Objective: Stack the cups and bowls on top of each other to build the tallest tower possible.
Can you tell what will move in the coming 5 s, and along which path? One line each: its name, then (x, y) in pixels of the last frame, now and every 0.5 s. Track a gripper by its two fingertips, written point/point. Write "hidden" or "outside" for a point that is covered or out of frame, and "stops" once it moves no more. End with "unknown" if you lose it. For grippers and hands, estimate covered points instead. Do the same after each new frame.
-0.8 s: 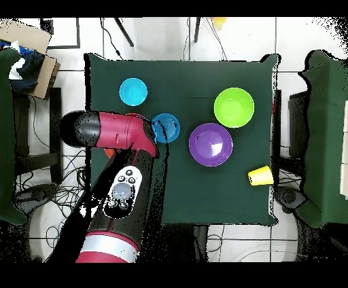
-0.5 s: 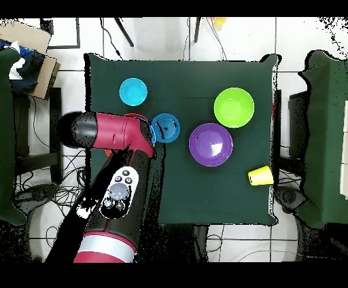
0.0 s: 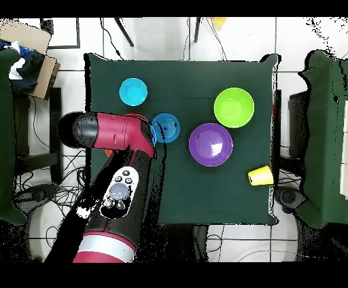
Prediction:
red bowl: (132, 136) (131, 135) (128, 134) (125, 133) (123, 132) (119, 132) (116, 128) (115, 127) (113, 126) (113, 129) (113, 129)
blue bowl: (136, 136) (135, 135) (123, 131) (120, 131) (117, 130) (113, 130) (111, 127) (111, 127) (111, 128) (111, 131) (111, 131)
gripper: (121, 128)/(121, 128) (119, 125)/(119, 125) (109, 120)/(109, 120) (107, 121)/(107, 121) (107, 121)/(107, 121) (102, 118)/(102, 118) (101, 118)/(101, 118) (100, 117)/(100, 117) (105, 125)/(105, 125) (114, 135)/(114, 135) (115, 135)/(115, 135)

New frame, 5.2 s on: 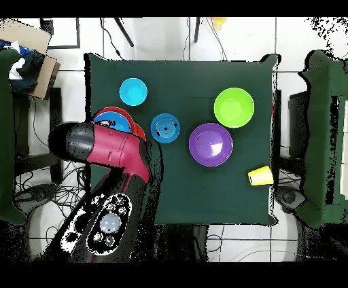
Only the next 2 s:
red bowl: (113, 129) (113, 129) (113, 129) (114, 133) (121, 141)
blue bowl: (111, 131) (111, 131) (111, 131) (117, 136) (125, 144)
gripper: (115, 135)/(115, 135) (114, 135)/(114, 135) (115, 136)/(115, 136) (116, 136)/(116, 136) (124, 136)/(124, 136)

